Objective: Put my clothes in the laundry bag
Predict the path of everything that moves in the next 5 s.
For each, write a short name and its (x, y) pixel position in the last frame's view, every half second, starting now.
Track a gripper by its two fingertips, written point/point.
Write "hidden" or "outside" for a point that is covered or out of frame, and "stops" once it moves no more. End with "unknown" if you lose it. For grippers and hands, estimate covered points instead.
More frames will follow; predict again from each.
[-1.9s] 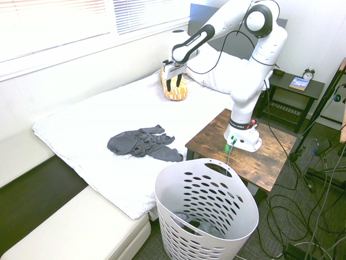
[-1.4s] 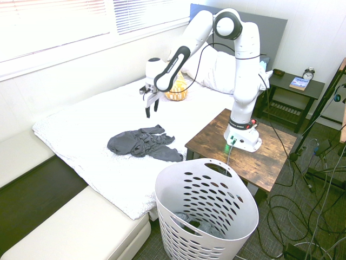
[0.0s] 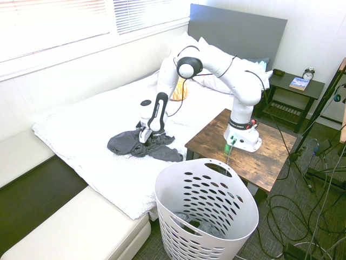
dark gray shirt: (143, 144) (143, 144) (143, 144) (142, 141) (142, 135) (150, 126) (212, 150) (216, 184) (217, 190) (194, 210) (195, 212)
robot gripper: (145, 150)/(150, 142) (144, 147)/(147, 143) (143, 143)/(144, 141) (140, 128)/(141, 126) (137, 110)/(138, 108) (147, 93)/(148, 90) (238, 106)/(236, 104) (237, 153)/(235, 150) (238, 157)/(235, 151) (227, 155)/(225, 144) (186, 141)/(190, 128)

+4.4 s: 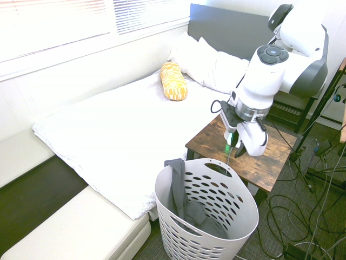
dark gray shirt: (194, 210) (195, 212) (195, 212) (195, 212) (195, 213) (195, 213) (195, 213) (195, 213) (195, 213) (198, 207) (201, 202)
robot gripper: (236, 158)/(232, 147) (194, 144)/(197, 131) (170, 140)/(178, 129) (170, 154)/(179, 144) (170, 166)/(180, 156) (169, 167)/(180, 159) (170, 167)/(184, 161) (172, 165)/(182, 161) (174, 164)/(180, 161) (185, 156)/(189, 154) (197, 149)/(199, 147)

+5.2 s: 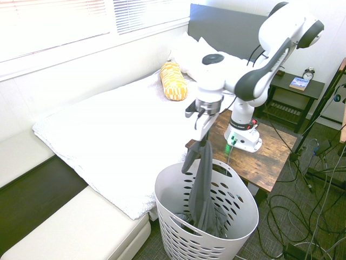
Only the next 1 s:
dark gray shirt: (203, 199) (206, 204) (204, 218)
robot gripper: (202, 146)/(203, 144) (213, 166)/(214, 163) (210, 167)/(213, 158)

